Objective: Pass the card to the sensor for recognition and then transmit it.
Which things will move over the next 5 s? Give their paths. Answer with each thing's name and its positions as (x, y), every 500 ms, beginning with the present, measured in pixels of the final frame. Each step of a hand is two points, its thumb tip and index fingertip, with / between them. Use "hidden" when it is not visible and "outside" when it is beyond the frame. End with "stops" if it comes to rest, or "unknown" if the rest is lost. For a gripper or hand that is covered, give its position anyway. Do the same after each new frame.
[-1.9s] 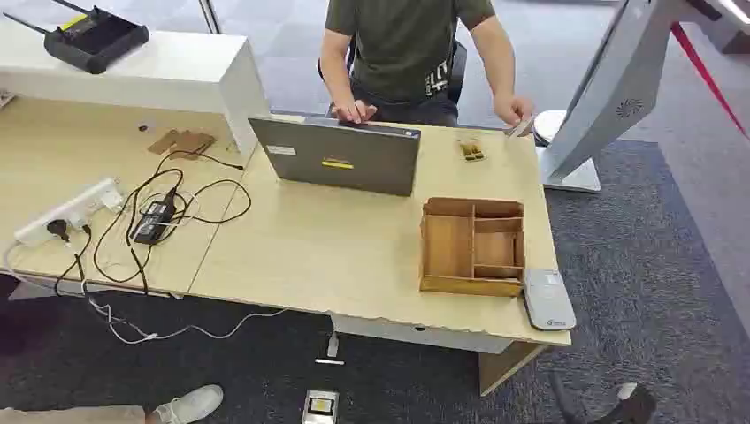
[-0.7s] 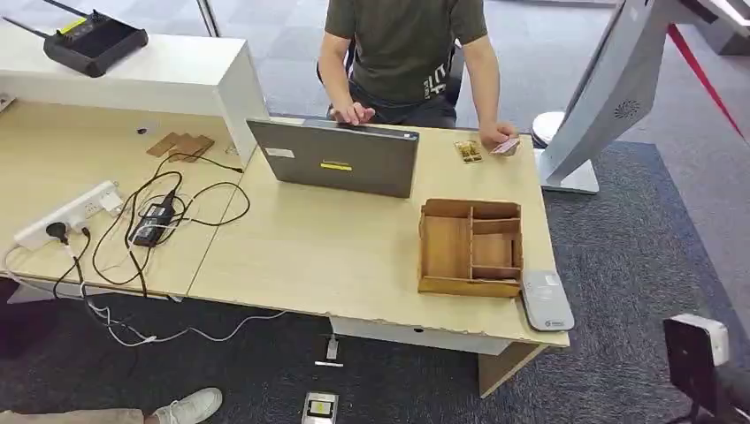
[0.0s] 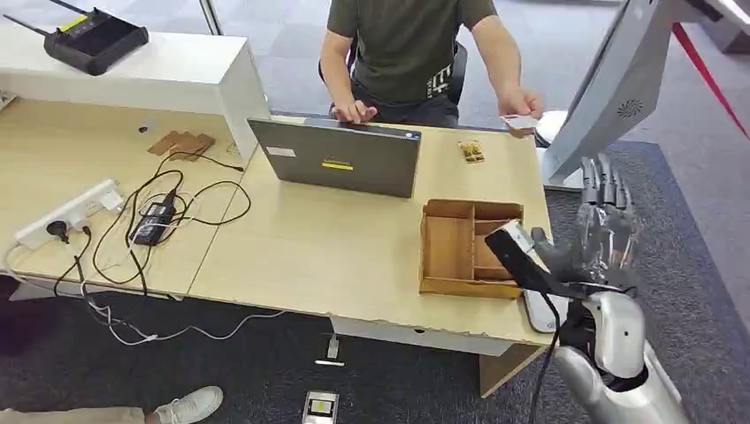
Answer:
white card: (519, 121) (498, 176) (505, 187) (512, 199) (526, 214) (560, 247) (578, 282) (565, 302) (562, 290) (558, 261) (520, 222)
robot hand: (537, 231)/(587, 159) (507, 211)/(531, 137) (510, 212)/(523, 159) (513, 213)/(516, 180) (525, 222)/(522, 202) (558, 255)/(556, 238) (575, 289)/(572, 274) (566, 309)/(564, 294) (564, 297)/(559, 282) (558, 268)/(552, 252) (520, 231)/(514, 212)
human hand on the right: (524, 114)/(533, 116) (504, 160)/(514, 165) (512, 166)/(514, 171) (521, 172)/(514, 178) (511, 159)/(510, 174) (479, 148)/(486, 167) (473, 144)/(480, 166) stops

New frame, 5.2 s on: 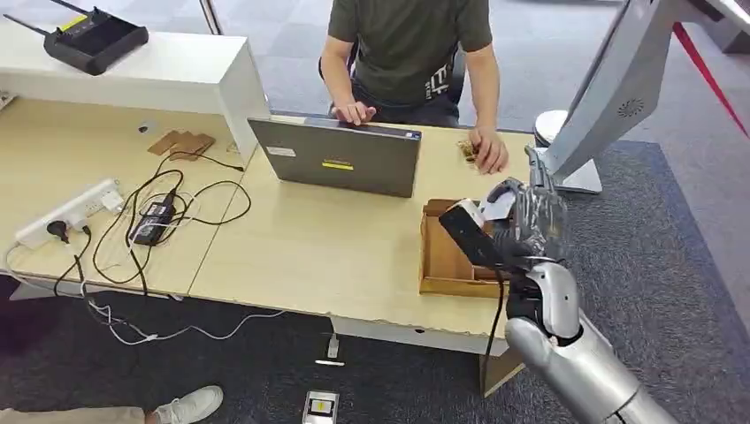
white card: (497, 207) (472, 199) (476, 199) (479, 156) (467, 133) (445, 141) stops
robot hand: (497, 217)/(491, 197) (476, 210)/(470, 189) (478, 209)/(474, 190) (474, 206)/(502, 158) (473, 235)/(526, 170) (475, 287)/(538, 224) (480, 304)/(521, 241) (488, 308)/(503, 244) (496, 298)/(506, 230) (492, 298)/(499, 231) (492, 299)/(500, 235)
human hand on the right: (473, 142)/(479, 165) (454, 130)/(462, 155) (457, 166)/(466, 192) (470, 141)/(480, 156) (461, 125)/(471, 135) (437, 128)/(445, 141) (444, 138)/(451, 149) (456, 146)/(462, 156) stops

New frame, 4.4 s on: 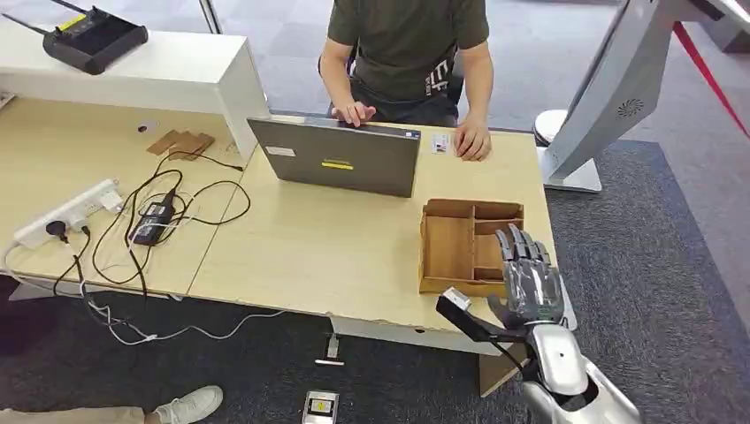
brown card: (497, 274) (497, 274) (497, 274) (497, 274) (497, 274) (497, 275) (498, 277) (499, 276) (504, 266) (507, 241) (475, 213)
robot hand: (492, 298)/(499, 231) (492, 299)/(500, 234) (491, 301)/(500, 238) (492, 306)/(500, 244) (491, 307)/(498, 246) (492, 301)/(495, 254) (494, 292)/(491, 268) (495, 286)/(489, 275) (503, 276)/(497, 261) (512, 250)/(510, 231) (483, 220)/(476, 204)

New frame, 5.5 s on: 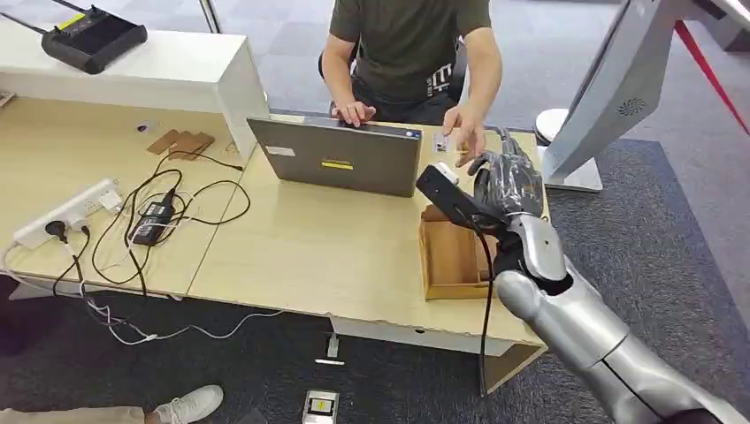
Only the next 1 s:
brown card: (468, 177) (465, 185) (459, 152)
robot hand: (478, 187)/(471, 171) (478, 197)/(472, 182) (477, 200)/(496, 151)
human hand on the right: (445, 131)/(459, 162) (459, 165)/(470, 186) (464, 140)/(471, 151)

